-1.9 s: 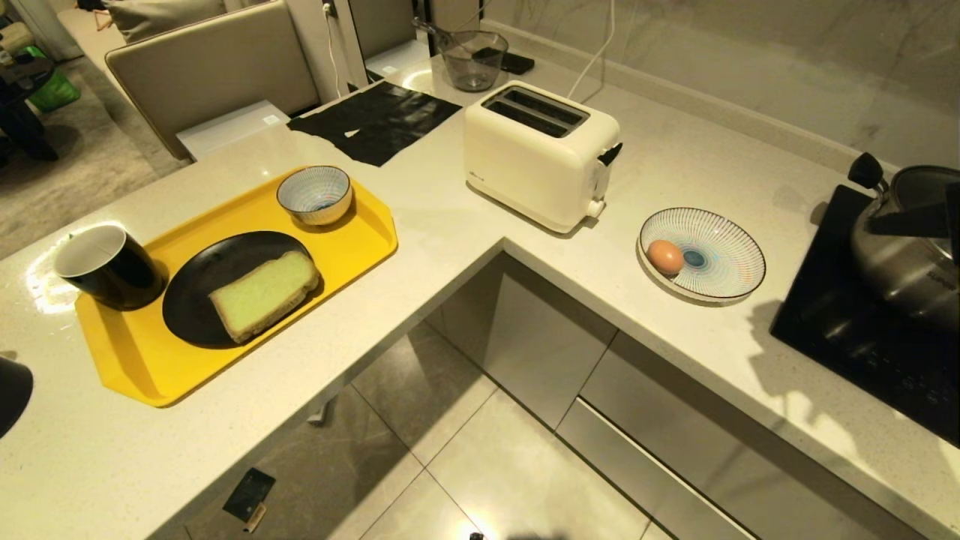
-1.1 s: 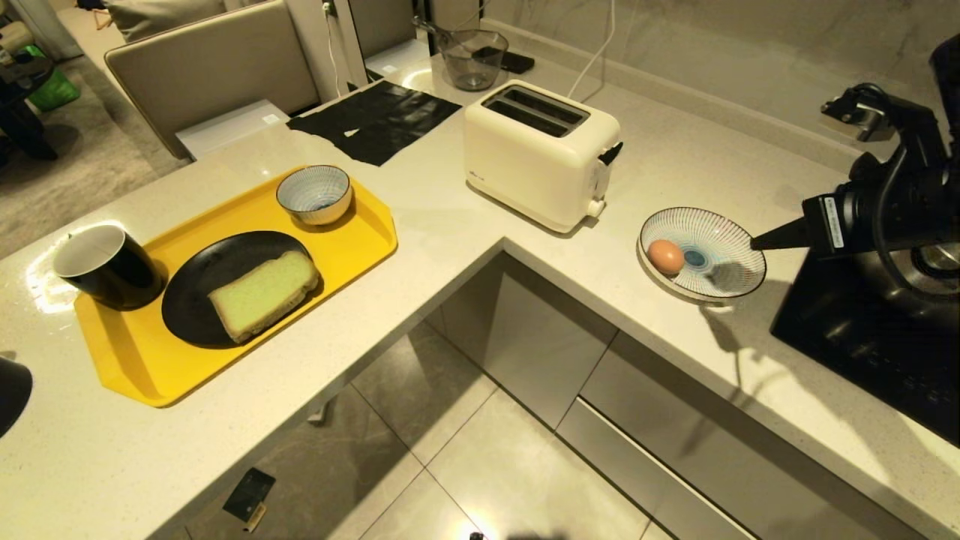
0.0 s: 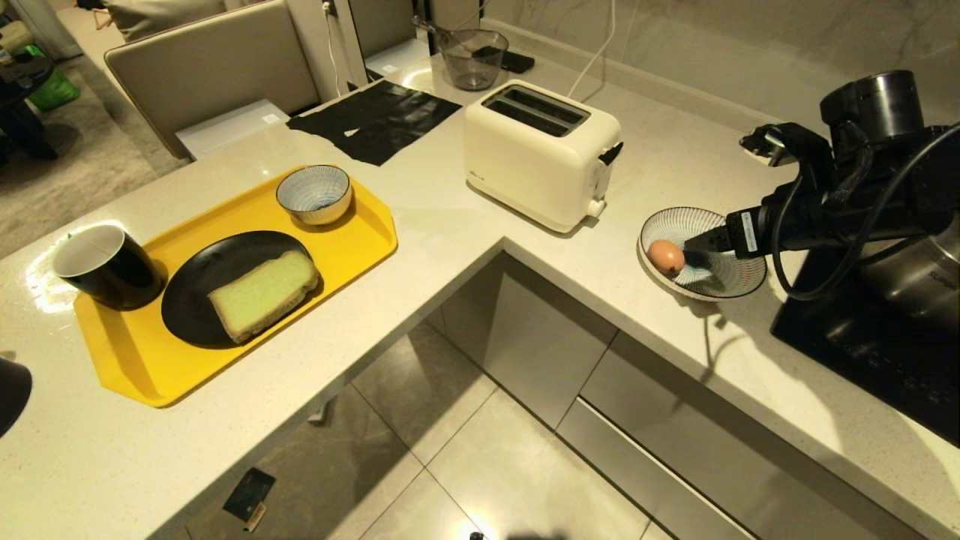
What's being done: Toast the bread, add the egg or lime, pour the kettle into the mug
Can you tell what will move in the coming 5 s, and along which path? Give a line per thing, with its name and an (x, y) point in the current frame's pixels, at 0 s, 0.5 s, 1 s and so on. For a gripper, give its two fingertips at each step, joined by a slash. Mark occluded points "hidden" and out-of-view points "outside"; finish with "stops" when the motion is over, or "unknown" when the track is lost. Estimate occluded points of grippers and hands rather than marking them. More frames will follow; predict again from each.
robot's right gripper: (688, 242)/(749, 228) (677, 244)/(738, 227) (669, 253)/(729, 233) (662, 251)/(721, 232) (658, 254)/(716, 233) (656, 257)/(713, 236) stops

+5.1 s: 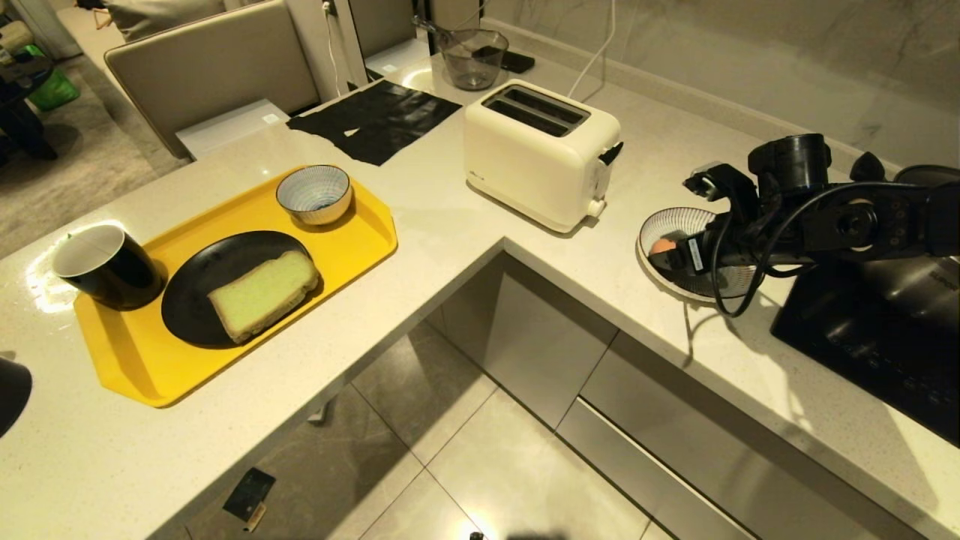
brown egg: (667, 255) (668, 255) (669, 252) (670, 249) (671, 241) (664, 230) (672, 222) stops
robot's right gripper: (652, 256)/(707, 235) (650, 258)/(704, 237) (648, 254)/(702, 234) (650, 256)/(701, 237) (668, 251)/(682, 245) (675, 247)/(675, 246) (687, 232)/(688, 231) (694, 221)/(695, 221) (675, 230)/(705, 216) (654, 231)/(699, 213) (651, 225)/(702, 205)

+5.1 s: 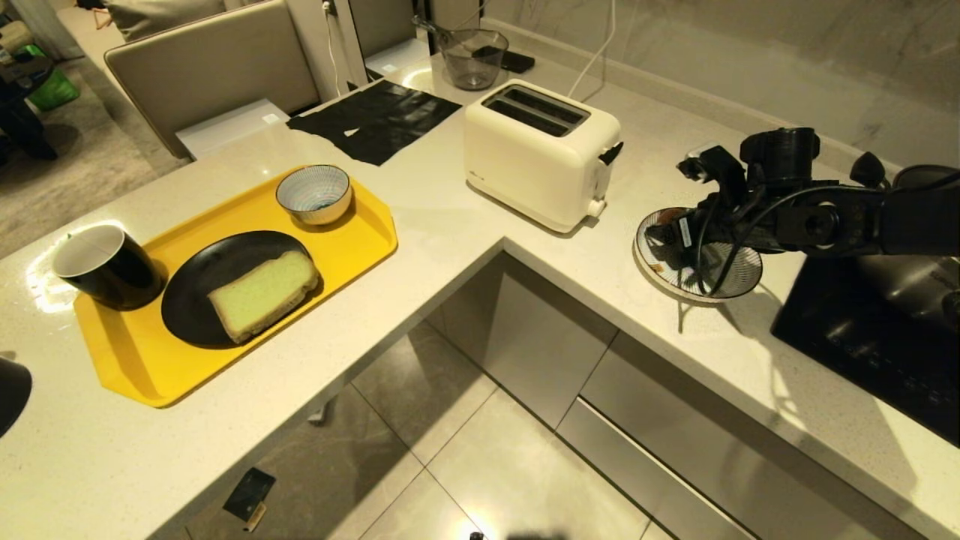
brown egg: (674, 225) (673, 225) (672, 225) (670, 225) (670, 225) (670, 225) (657, 233) (653, 247) stops
robot's right gripper: (651, 226)/(703, 205) (649, 231)/(702, 210) (648, 234)/(701, 213) (647, 235)/(701, 214) (647, 235)/(700, 214) (655, 233)/(692, 218) (673, 225)/(674, 225) (683, 221)/(684, 221) (692, 202)/(693, 202) (696, 218)/(697, 218) (675, 242)/(706, 225)

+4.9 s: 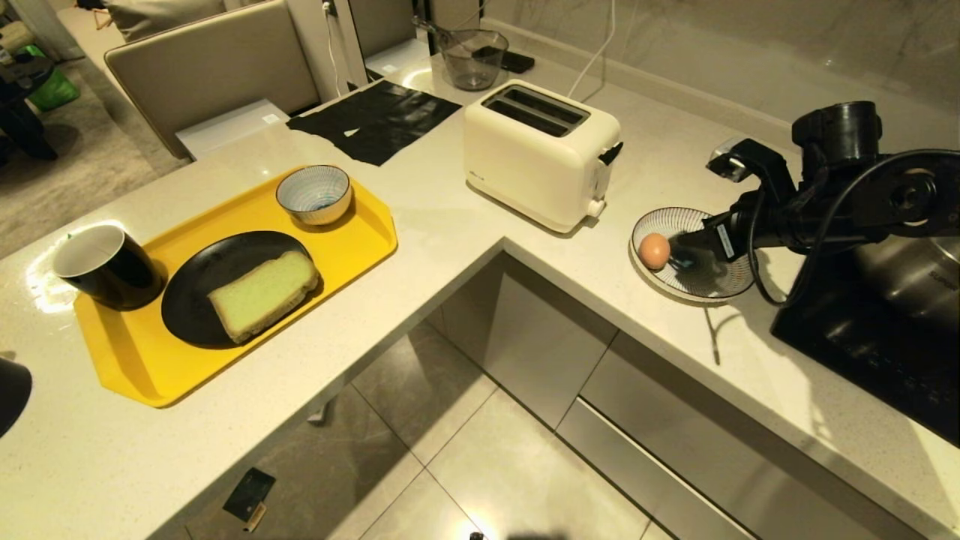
robot's right gripper: (681, 236)/(705, 221) (666, 238)/(716, 225) (651, 240)/(711, 226) (641, 246)/(702, 232) (640, 243)/(702, 228) (640, 238)/(702, 224) (640, 242)/(702, 228) (640, 249)/(702, 235) stops

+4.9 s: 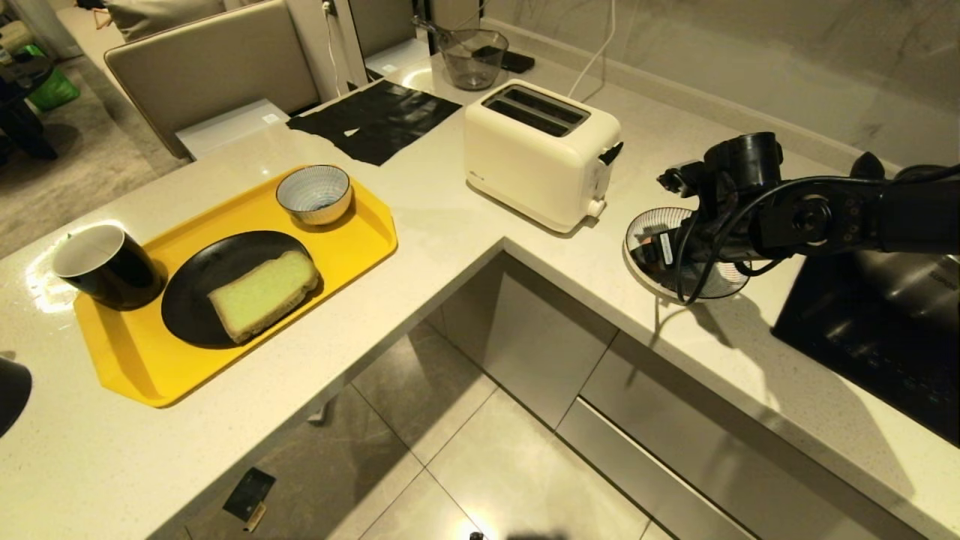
brown egg: (654, 249) hidden hidden hidden hidden hidden hidden hidden (717, 256) (729, 261) (728, 261)
robot's right gripper: (635, 251)/(695, 235) (640, 250)/(690, 237) (653, 246)/(677, 239) (653, 247)/(677, 241) (653, 239)/(677, 233) (657, 228)/(682, 222) (686, 192)/(713, 187) (746, 144)/(747, 144) (790, 116)/(791, 116) (813, 128)/(814, 128) (802, 168)/(803, 168)

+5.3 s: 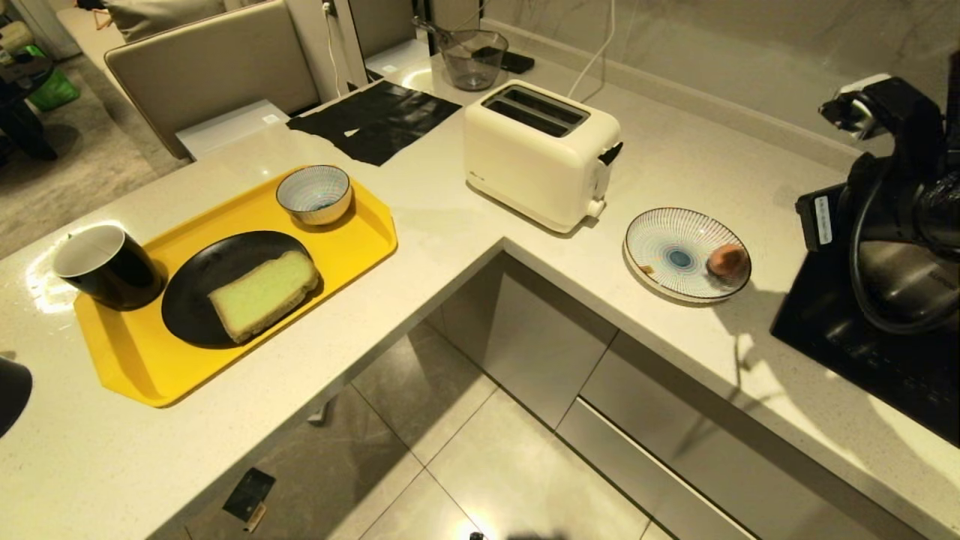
robot's right gripper: (797, 201)/(799, 201) (779, 227)/(781, 227) (742, 231)/(786, 226) (708, 244)/(773, 247) (691, 254)/(761, 258) (679, 254)/(750, 258) (676, 253)/(746, 257) (678, 251)/(746, 255) (676, 253)/(745, 256) (678, 253)/(747, 256) (702, 254)/(731, 256)

